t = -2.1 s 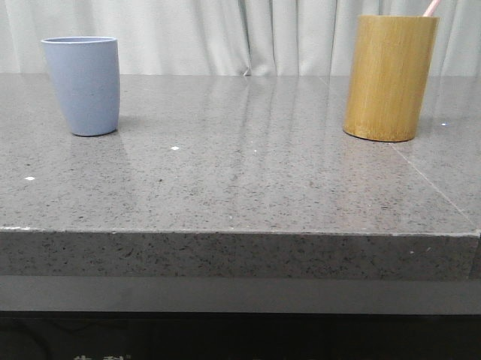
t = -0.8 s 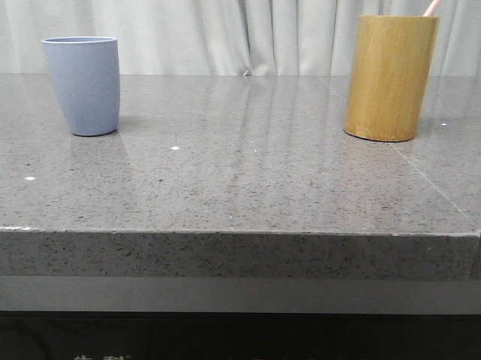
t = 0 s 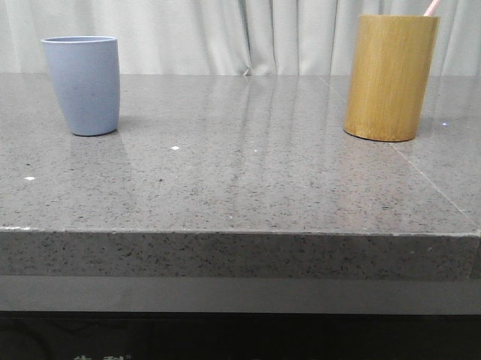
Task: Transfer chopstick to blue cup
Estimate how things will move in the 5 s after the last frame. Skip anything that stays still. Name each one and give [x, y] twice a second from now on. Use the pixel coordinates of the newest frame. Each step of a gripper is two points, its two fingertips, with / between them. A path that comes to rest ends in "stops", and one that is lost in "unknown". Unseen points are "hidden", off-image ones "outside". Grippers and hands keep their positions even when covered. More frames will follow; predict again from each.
blue cup: [85, 85] [85, 85] [85, 85] [85, 85] [85, 84] [100, 74] [181, 36] [252, 53] [250, 75] [250, 86] [250, 86]
black gripper: outside outside outside outside outside [61, 50]/[77, 46] [144, 13]/[158, 8] [216, 30]/[230, 26] [214, 51]/[229, 49] [212, 54]/[243, 52] outside

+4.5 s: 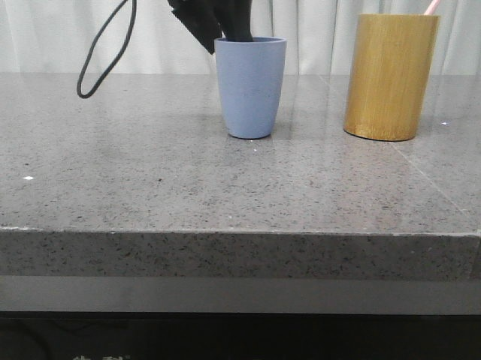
pink chopstick: [421, 26] [421, 26] [421, 26] [422, 26] [421, 24] [370, 17] [305, 9] [254, 6] [258, 22] [269, 34] [269, 34]

